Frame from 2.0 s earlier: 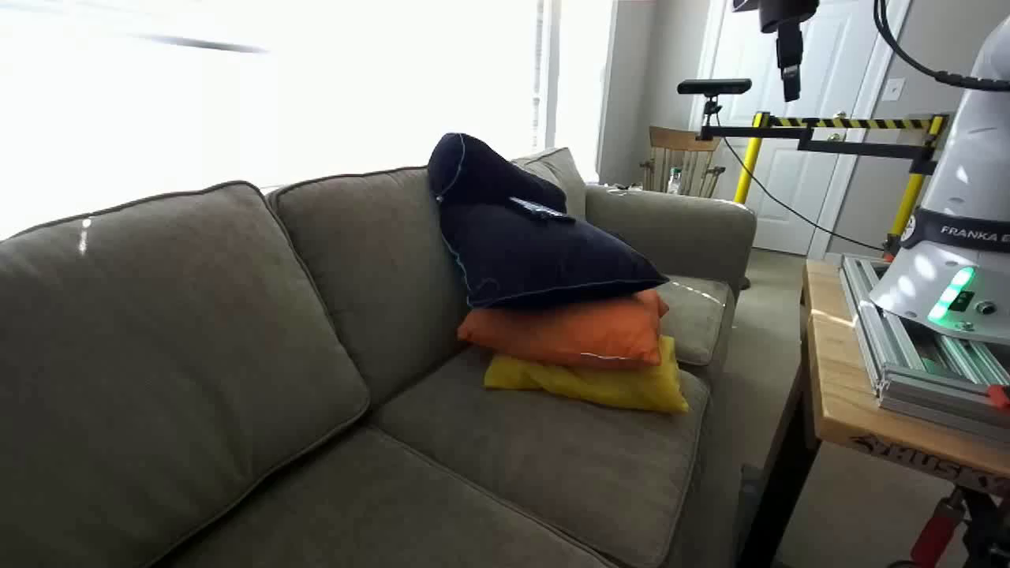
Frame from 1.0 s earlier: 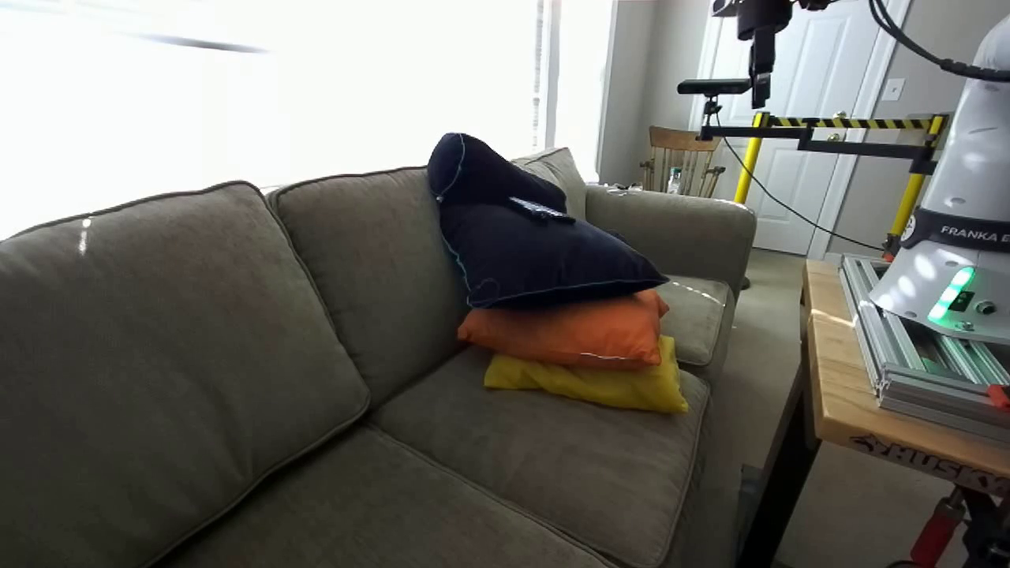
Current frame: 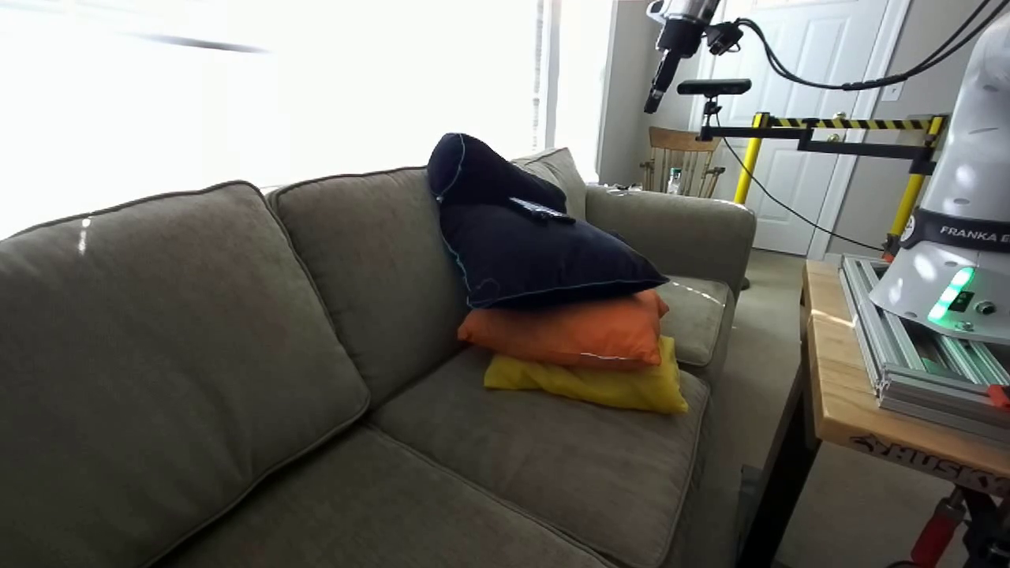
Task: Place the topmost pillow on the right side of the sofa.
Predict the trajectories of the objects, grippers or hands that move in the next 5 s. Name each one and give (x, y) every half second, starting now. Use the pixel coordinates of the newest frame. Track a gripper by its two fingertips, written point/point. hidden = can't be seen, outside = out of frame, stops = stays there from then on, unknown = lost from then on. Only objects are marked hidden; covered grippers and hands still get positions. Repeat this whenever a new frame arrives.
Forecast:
gripper: (649, 112)/(651, 111) (646, 115)/(648, 114) (640, 113)/(641, 118) (617, 123)/(625, 131) (584, 135)/(594, 145) (562, 147)/(570, 161) (554, 154)/(561, 168) (548, 155)/(556, 169) (534, 161)/(544, 178) (525, 177)/(535, 194) (521, 183)/(527, 193)

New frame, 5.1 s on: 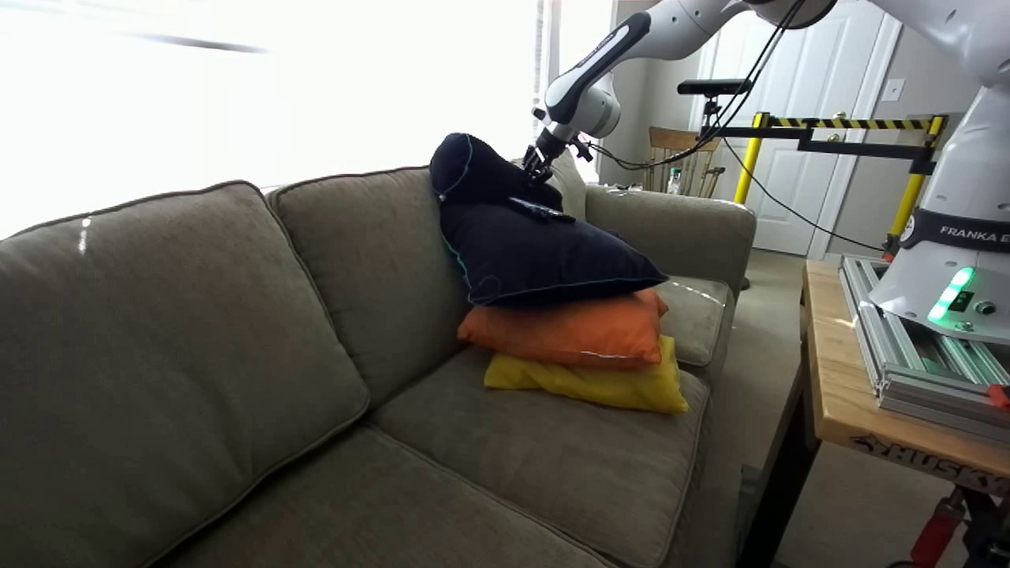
navy cylindrical bolster pillow: (494, 183) (509, 174) (530, 163) (555, 162) (583, 165) (594, 173) (595, 179) (600, 181) (608, 183) stops
gripper: (522, 184)/(526, 192) (527, 168)/(528, 169) (549, 142)/(550, 143) (579, 133)/(579, 134) (603, 143)/(603, 144) (614, 152)/(614, 153) (614, 158)/(615, 159) (618, 165)/(619, 166) (626, 166)/(627, 167) stops

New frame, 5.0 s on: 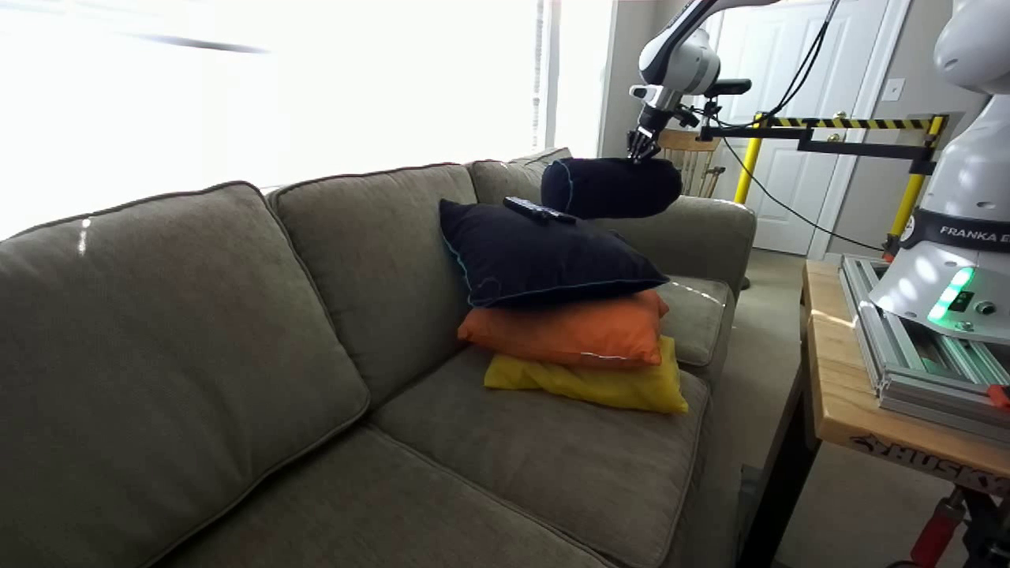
navy cylindrical bolster pillow: (611, 188) (611, 188) (611, 237) (615, 241) (615, 241) (615, 241) (615, 241) (615, 241) (615, 242) (615, 239) (617, 232)
gripper: (631, 170)/(632, 170) (631, 169)/(632, 170) (625, 158)/(633, 165) (622, 148)/(637, 161) (615, 147)/(629, 159) (600, 157)/(615, 167) (591, 173)/(607, 182) (594, 189)/(613, 197) (595, 195)/(609, 201) (600, 192)/(603, 194) (603, 181)/(605, 183)

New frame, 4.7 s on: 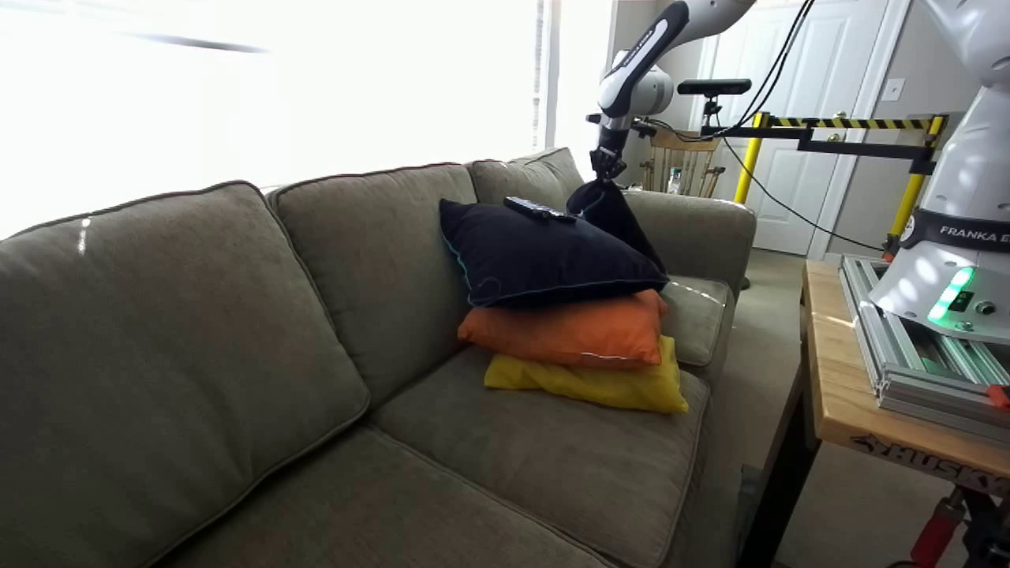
navy cylindrical bolster pillow: (615, 237) (618, 228) (619, 218) (622, 209) (625, 210) (623, 216) (619, 221) (619, 227) (619, 232) (620, 237) (623, 242)
gripper: (601, 187)/(603, 188) (606, 177)/(608, 178) (610, 163)/(612, 165) (616, 153)/(618, 154) (617, 157)/(619, 159) (611, 165)/(613, 167) (600, 172)/(601, 174) (597, 184)/(599, 186) (596, 193)/(598, 195) (598, 203)/(600, 205) (597, 205)/(608, 213)

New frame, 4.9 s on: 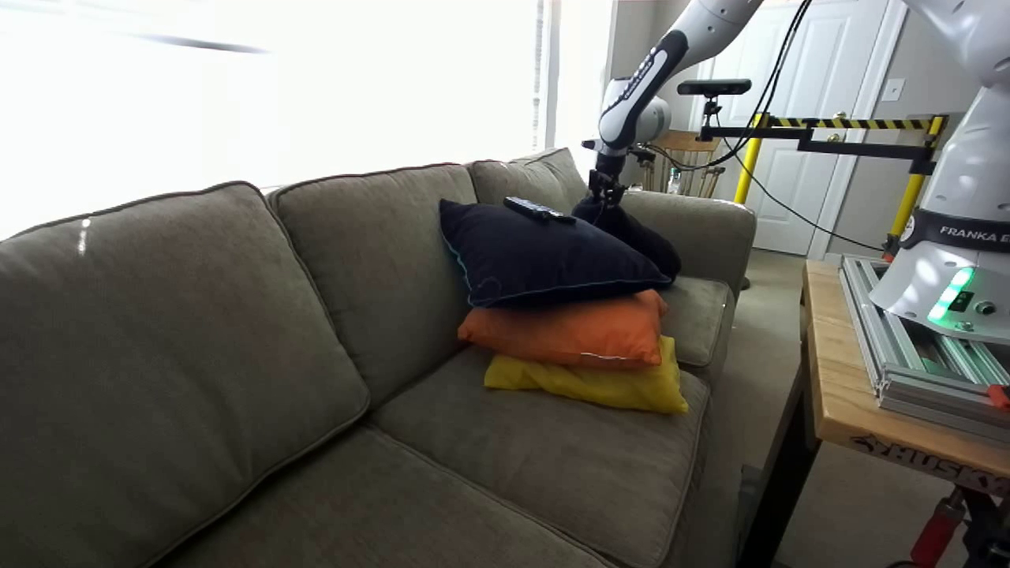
gripper: (597, 205)/(607, 213) (597, 202)/(614, 214) (600, 195)/(613, 208) (600, 195)/(612, 207) (598, 183)/(611, 195) (608, 196)/(619, 207) (600, 208)/(606, 221) (599, 215)/(603, 222) (602, 211)/(602, 211) (610, 204)/(611, 205) (619, 187)/(620, 187)

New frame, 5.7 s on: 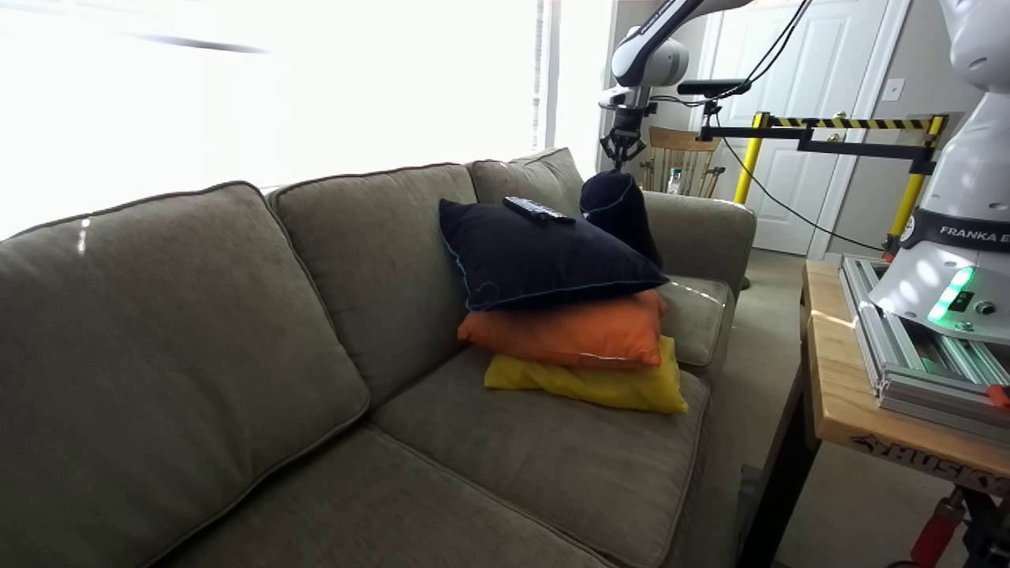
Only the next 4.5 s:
navy cylindrical bolster pillow: (619, 232) (621, 226) (626, 217) (630, 213) (634, 218) (631, 220) (628, 222) (626, 247) (625, 259) (625, 259)
gripper: (619, 173)/(620, 173) (623, 170)/(624, 170) (635, 156)/(636, 156) (638, 152)/(639, 152) (642, 157)/(643, 158) (638, 160)/(639, 160) (634, 159)/(637, 159) (622, 151)/(640, 152) (609, 143)/(636, 148) (592, 145)/(614, 150)

